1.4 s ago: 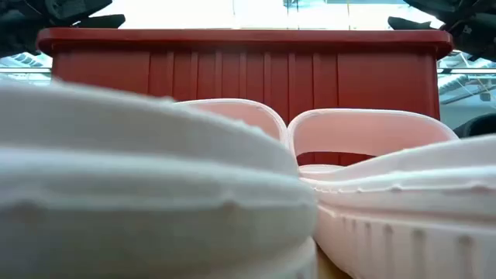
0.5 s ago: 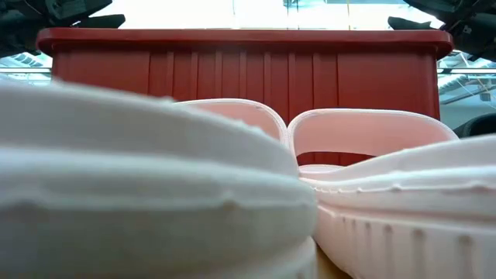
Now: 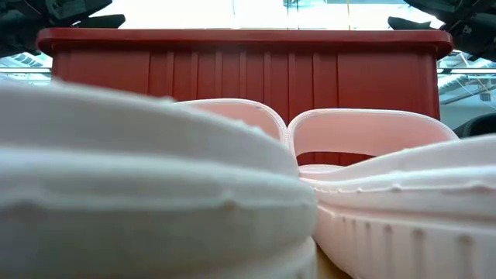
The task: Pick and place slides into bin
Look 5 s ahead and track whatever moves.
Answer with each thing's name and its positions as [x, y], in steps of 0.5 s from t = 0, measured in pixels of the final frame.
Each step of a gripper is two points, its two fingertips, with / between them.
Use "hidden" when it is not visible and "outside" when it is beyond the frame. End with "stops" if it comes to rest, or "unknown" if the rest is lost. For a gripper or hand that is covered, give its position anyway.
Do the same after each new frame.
right gripper: [389, 20]/[404, 0] [389, 20]/[404, 0] [389, 20]/[404, 0] [389, 20]/[404, 0] [389, 20]/[404, 0] [389, 20]/[404, 0] [389, 20]/[404, 0] [389, 20]/[404, 0] [390, 18]/[408, 0] [394, 12]/[420, 0] [397, 5]/[431, 0]

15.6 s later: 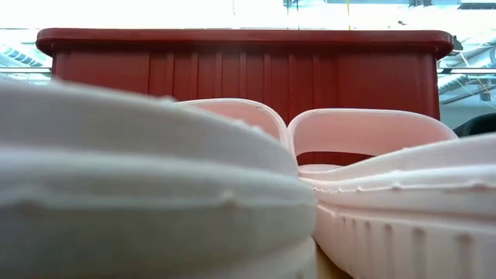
right gripper: outside outside outside outside outside outside [307, 31]/[315, 31] [317, 86]/[339, 86] [331, 88]/[359, 89] [318, 112]/[347, 115] [310, 139]/[339, 142]

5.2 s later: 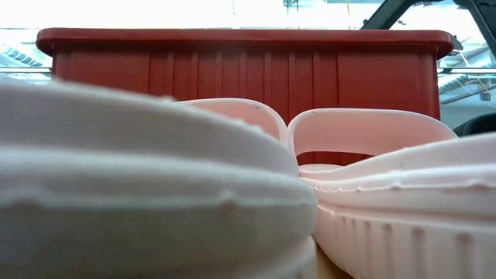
red plastic bin: [245, 107] [245, 107] [245, 107] [245, 107] [245, 107] [263, 106] [269, 105] [270, 105] [275, 105] stops
right gripper: [308, 151]/[338, 154] [308, 155]/[338, 158] [310, 152]/[337, 154] [312, 143]/[333, 145] [317, 138]/[329, 140] [327, 139]/[337, 141] [321, 130]/[331, 131] [316, 125]/[326, 126] [321, 127]/[331, 129] [320, 116]/[333, 118] [319, 97]/[336, 99]

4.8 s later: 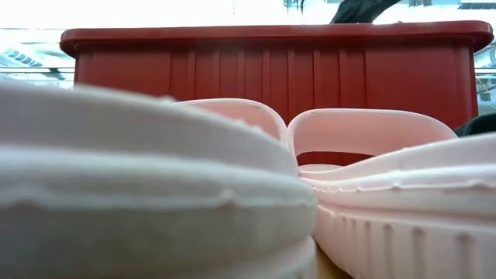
right gripper: [318, 108]/[333, 109] [321, 82]/[339, 84] outside outside outside outside outside outside outside [481, 151]/[494, 152] [461, 190]/[492, 192]

